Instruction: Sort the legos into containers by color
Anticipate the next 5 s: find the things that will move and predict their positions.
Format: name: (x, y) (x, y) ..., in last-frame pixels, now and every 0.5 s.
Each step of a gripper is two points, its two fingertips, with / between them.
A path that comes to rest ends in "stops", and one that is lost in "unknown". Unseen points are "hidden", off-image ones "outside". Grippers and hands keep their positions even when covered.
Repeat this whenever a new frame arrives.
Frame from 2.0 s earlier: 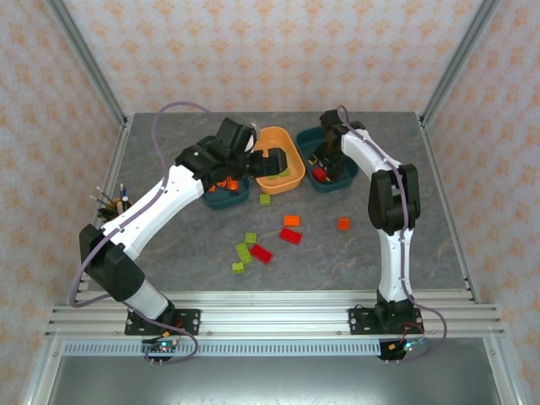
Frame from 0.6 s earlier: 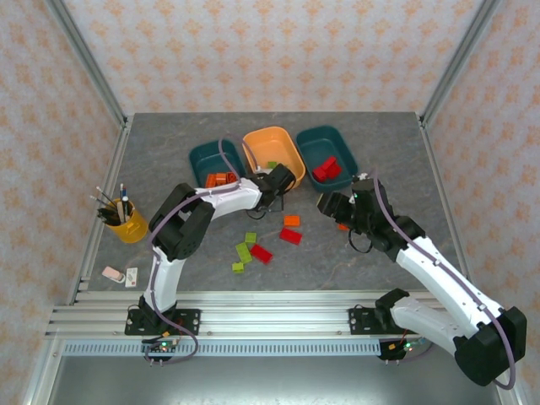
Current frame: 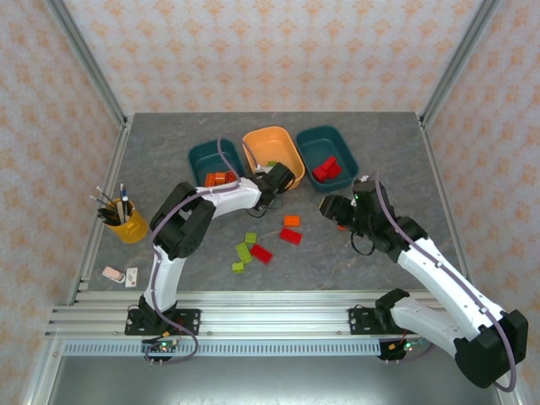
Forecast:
robot's left gripper: (261, 200)/(270, 200) (268, 170)/(278, 168) (268, 178)/(276, 176) (273, 181)/(283, 178) (268, 175)/(286, 171) (237, 167)/(261, 159) (206, 228)/(231, 222) (184, 244)/(209, 235) (176, 250)/(200, 239) (183, 247)/(207, 236) (225, 199)/(251, 189)
robot's right gripper: (325, 205)/(340, 212) (322, 174)/(337, 182) (322, 157)/(337, 167) (321, 165)/(336, 175) (323, 168)/(338, 177) (333, 187)/(349, 196) (287, 233)/(306, 231) (264, 262)/(280, 251) (257, 261)/(269, 250) (261, 252)/(268, 247) (306, 157)/(314, 158)

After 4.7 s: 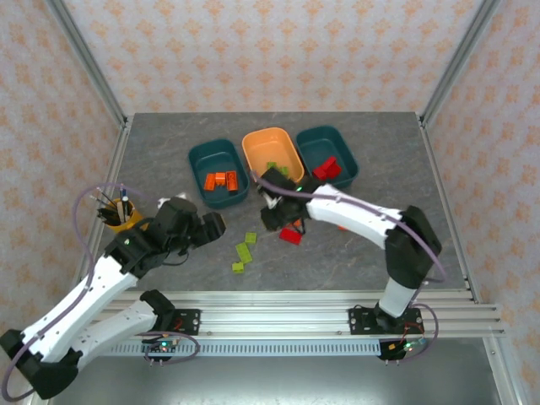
orange lego brick: (292, 220) (292, 220) (292, 220) (292, 220) (292, 220) (292, 220) (290, 216) (267, 197) (239, 173) (223, 162) (224, 166)
robot's left gripper: (195, 234)/(220, 223) (239, 183)/(264, 173) (257, 167)/(281, 158) (264, 184)/(289, 181) (276, 214)/(303, 214) (279, 220)/(301, 220) (282, 219)/(296, 220) (243, 170)/(257, 166) (213, 167)/(226, 162) (215, 163)/(229, 158) (212, 166)/(230, 160)
robot's right gripper: (270, 223)/(277, 219) (313, 143)/(320, 144) (311, 152)/(321, 155) (309, 139)/(324, 144) (333, 189)/(360, 202) (336, 206)/(360, 219) (334, 208)/(355, 220) (300, 193)/(320, 201) (265, 186)/(286, 191) (252, 173)/(272, 180) (252, 186)/(274, 191)

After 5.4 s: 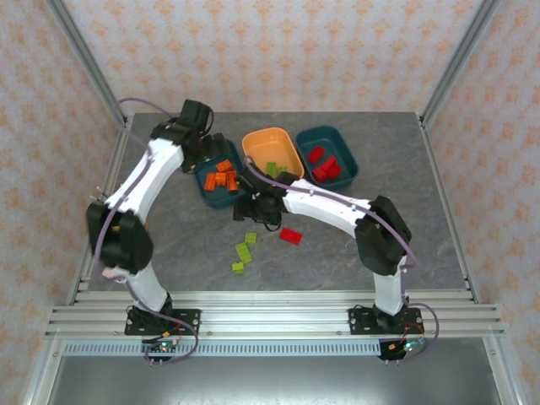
small green lego brick: (251, 238) (251, 238) (250, 236) (250, 234) (255, 219) (268, 177) (265, 166) (261, 165) stops
robot's left gripper: (195, 163)/(221, 151) (191, 212)/(218, 201) (180, 230)/(207, 218) (180, 234)/(207, 222) (189, 230)/(215, 219) (211, 201)/(237, 191) (220, 191)/(246, 180) (220, 192)/(245, 182) (212, 217)/(239, 209) (207, 239)/(233, 233) (207, 239)/(233, 232)
robot's right gripper: (241, 216)/(264, 219) (244, 229)/(264, 235) (246, 233)/(261, 238) (247, 235)/(258, 239) (251, 223)/(258, 225) (274, 154)/(281, 157) (262, 164)/(268, 167) (255, 157)/(271, 165) (273, 190)/(300, 197) (277, 226)/(305, 235) (282, 233)/(302, 240)

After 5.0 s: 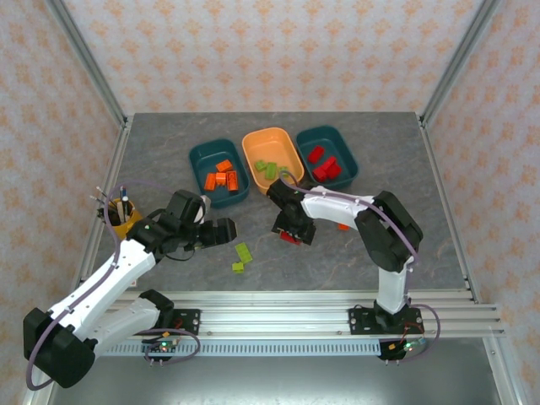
long red lego brick: (290, 236) (290, 205) hidden hidden hidden (331, 147) stops
robot's left gripper: (207, 238)/(233, 232) (211, 227)/(237, 220) (236, 185)/(261, 176) (256, 166)/(280, 156) (268, 166)/(292, 159) (279, 174)/(304, 170) (313, 203)/(338, 207) (329, 219)/(354, 224) (337, 221)/(347, 222) (319, 210)/(328, 210) (235, 162)/(245, 159)
robot's right gripper: (282, 233)/(302, 240) (284, 203)/(301, 208) (315, 138)/(329, 147) (324, 134)/(335, 145) (321, 137)/(334, 151) (324, 122)/(340, 138) (364, 186)/(382, 203) (378, 230)/(397, 249) (379, 240)/(398, 259) (365, 224)/(381, 242) (306, 197)/(323, 210)

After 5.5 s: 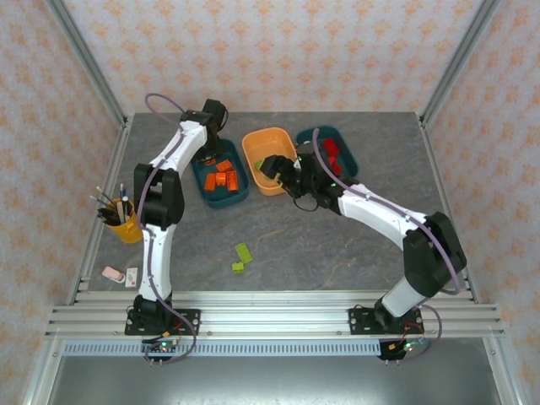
long green lego brick: (244, 252) (244, 252) (244, 252) (244, 252) (244, 252) (246, 252) (252, 225) (269, 156) (273, 159) hidden (282, 155)
robot's left gripper: (204, 160)/(212, 158) (204, 163)/(214, 160) (202, 161)/(218, 155) (181, 185)/(201, 172) (159, 238)/(180, 222) (161, 246)/(182, 230) (187, 234)/(206, 220) (214, 204)/(231, 191) (226, 181)/(242, 168) (227, 178)/(243, 164) (205, 193)/(225, 181)
robot's right gripper: (262, 168)/(278, 181) (257, 159)/(272, 173) (256, 172)/(276, 179) (239, 239)/(259, 232) (238, 253)/(254, 245) (241, 252)/(251, 248) (249, 235)/(257, 233) (266, 149)/(274, 149) (273, 152)/(280, 151) (269, 153)/(285, 149) (249, 146)/(267, 143)

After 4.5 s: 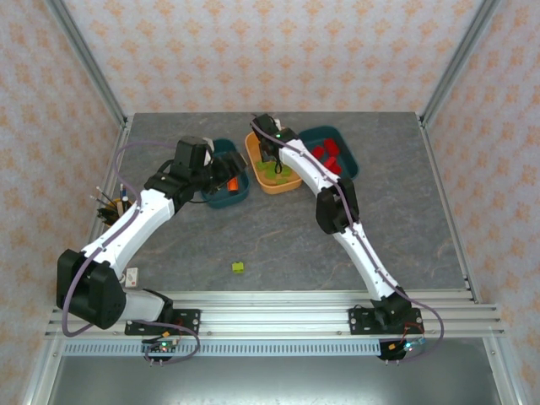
small green lego brick: (238, 267) (238, 267) (238, 267) (238, 267) (238, 267) hidden hidden hidden hidden (268, 150) (268, 150)
robot's left gripper: (227, 177)/(243, 164) (205, 193)/(225, 180) (213, 253)/(236, 250) (226, 268)/(248, 268) (235, 265)/(246, 265) (256, 206)/(267, 204) (272, 166)/(282, 164) (270, 152)/(278, 149) (262, 155)/(275, 151) (257, 139)/(275, 132) (201, 180)/(233, 173)
robot's right gripper: (270, 153)/(286, 149) (250, 146)/(268, 143) (265, 230)/(288, 227) (284, 253)/(306, 249) (286, 256)/(308, 252) (296, 213)/(318, 215) (296, 175)/(317, 183) (301, 162)/(320, 173) (302, 164)/(322, 175) (309, 162)/(332, 174) (350, 164)/(381, 178)

